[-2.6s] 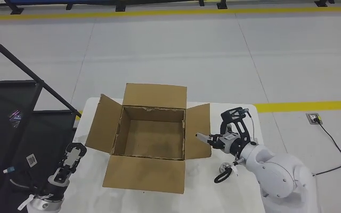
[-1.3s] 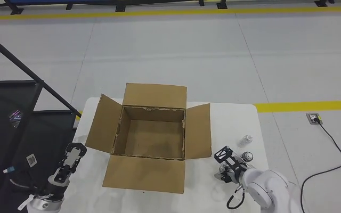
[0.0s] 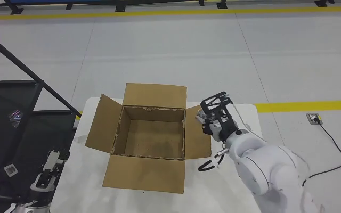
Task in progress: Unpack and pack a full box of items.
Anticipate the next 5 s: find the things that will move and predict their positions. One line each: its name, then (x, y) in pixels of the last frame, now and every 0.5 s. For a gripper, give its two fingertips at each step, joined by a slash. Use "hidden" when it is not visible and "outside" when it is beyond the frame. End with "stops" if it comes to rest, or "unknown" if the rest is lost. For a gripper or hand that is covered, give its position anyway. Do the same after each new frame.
white container with patterned lid: (204, 116) (158, 129) (154, 134) hidden hidden hidden (155, 138) stops
dark bottle with silver cap: hidden (245, 158) (245, 158) (245, 158) (245, 158) (245, 158) (245, 158) (245, 158) (245, 158) (245, 154) (230, 139)
robot's left gripper: (62, 148)/(55, 153) (50, 155)/(39, 160) stops
robot's right gripper: (199, 116)/(213, 110) (150, 134)/(160, 126) (149, 139)/(158, 131) (149, 140)/(159, 131) (143, 142)/(166, 125) (130, 137)/(154, 117) (158, 147)/(188, 122) (236, 144)/(270, 138) (236, 159)/(265, 155) (242, 157)/(250, 156) (243, 141)/(251, 137)

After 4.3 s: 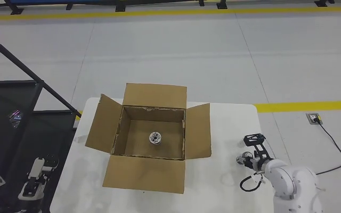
dark bottle with silver cap: (245, 158) (247, 148) (206, 125) (175, 126) (171, 131) hidden (172, 133) stops
small clear bottle: (245, 141) (245, 141) hidden (245, 141) (245, 141) (245, 141) hidden (245, 141) (245, 141) (238, 130) (197, 130)
robot's right gripper: (238, 159)/(258, 156) (246, 149)/(253, 147) (206, 129)/(213, 124) (163, 131)/(169, 126) (165, 134)/(175, 125) (158, 134)/(174, 119) (195, 122)/(223, 108) (233, 134)/(263, 130) (242, 139)/(253, 137) (241, 129)/(248, 128) (193, 132)/(200, 126)

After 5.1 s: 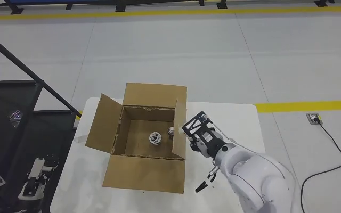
small clear bottle: (188, 131) (179, 127) (169, 140) (173, 140) hidden hidden hidden hidden hidden hidden (169, 149)
robot's left gripper: (50, 155)/(39, 160) (50, 155)/(39, 160) (50, 155)/(39, 160) (50, 155)/(39, 160) (50, 155)/(39, 160) (50, 155)/(39, 160) (50, 155)/(39, 160) (50, 155)/(39, 160) (50, 155)/(39, 160) (48, 149)/(45, 151) (69, 137)/(74, 136)
robot's right gripper: (186, 132)/(193, 126) (180, 129)/(188, 123) (162, 145)/(169, 138) (183, 139)/(190, 131) (202, 136)/(208, 131) (181, 139)/(187, 132) (161, 144)/(167, 138) (161, 146)/(170, 137) (161, 147)/(170, 137) (152, 145)/(180, 122) (166, 134)/(199, 117)

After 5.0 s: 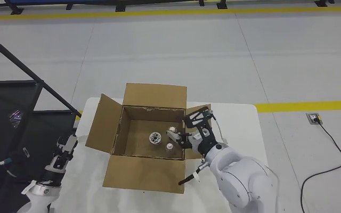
cardboard box: (150, 136) (151, 136) (151, 137) (150, 137) (150, 137) (150, 137) (150, 136) (150, 130) (150, 127) (150, 132) (150, 135)
robot's left gripper: (69, 137)/(74, 136) (98, 138)/(108, 141) (117, 142)/(129, 144) (118, 141)/(129, 141) (91, 140)/(95, 141) (91, 176)/(94, 181) (111, 181)/(112, 191) (103, 162)/(101, 171) (103, 150)/(105, 153) (109, 146)/(116, 147) (118, 141)/(127, 140)
robot's right gripper: (166, 134)/(199, 117) (202, 119)/(226, 120) (179, 135)/(196, 126) (154, 143)/(171, 132) (150, 144)/(169, 134) (150, 139)/(168, 128) (170, 100)/(184, 105) (180, 86)/(193, 99) (183, 82)/(185, 100) (193, 80)/(185, 97) (180, 97)/(181, 111)

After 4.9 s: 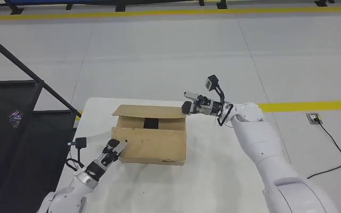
clear tape strip: (98, 137) (98, 137) (98, 137) (98, 137) (98, 137) (96, 136) (91, 132) (84, 128) (78, 124) (84, 114) (107, 114)
robot's left gripper: (117, 142)/(126, 141) (119, 139)/(129, 137) (95, 136)/(100, 133) (77, 146)/(78, 141) (92, 150)/(92, 134) (103, 143)/(96, 125) (101, 134)/(88, 117) (87, 126)/(75, 114) (89, 118)/(81, 110) (100, 114)/(98, 108) (120, 114)/(126, 109)
robot's right gripper: (186, 93)/(183, 108) (170, 105)/(174, 122) (171, 115)/(175, 129) (170, 117)/(175, 130) (170, 117)/(175, 130) (170, 117)/(175, 130) (170, 117)/(175, 130) (170, 117)/(175, 130) (170, 117)/(175, 130) (170, 118)/(176, 130) (173, 121)/(179, 132)

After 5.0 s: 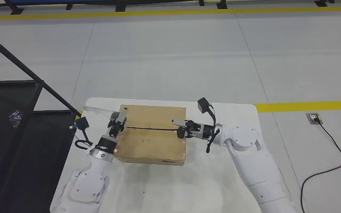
clear tape strip: (107, 114) (117, 113) (127, 115) (136, 121) (141, 122) (147, 124) (150, 126) (153, 130) stops
robot's left gripper: (120, 114)/(126, 109) (130, 113)/(139, 108) (138, 116)/(151, 112) (141, 118)/(156, 116) (146, 116)/(161, 115) (148, 114)/(166, 111) (148, 114)/(171, 116) (154, 112)/(181, 117) (156, 111)/(182, 116) (110, 109)/(127, 110) (76, 129)/(83, 124)
robot's right gripper: (173, 121)/(179, 132) (180, 122)/(184, 133) (183, 122)/(186, 133) (184, 122)/(187, 133) (186, 122)/(188, 134) (189, 123)/(190, 135) (188, 123)/(189, 135) (189, 124)/(190, 135) (202, 121)/(197, 131) (193, 115)/(193, 122) (165, 111)/(173, 122)

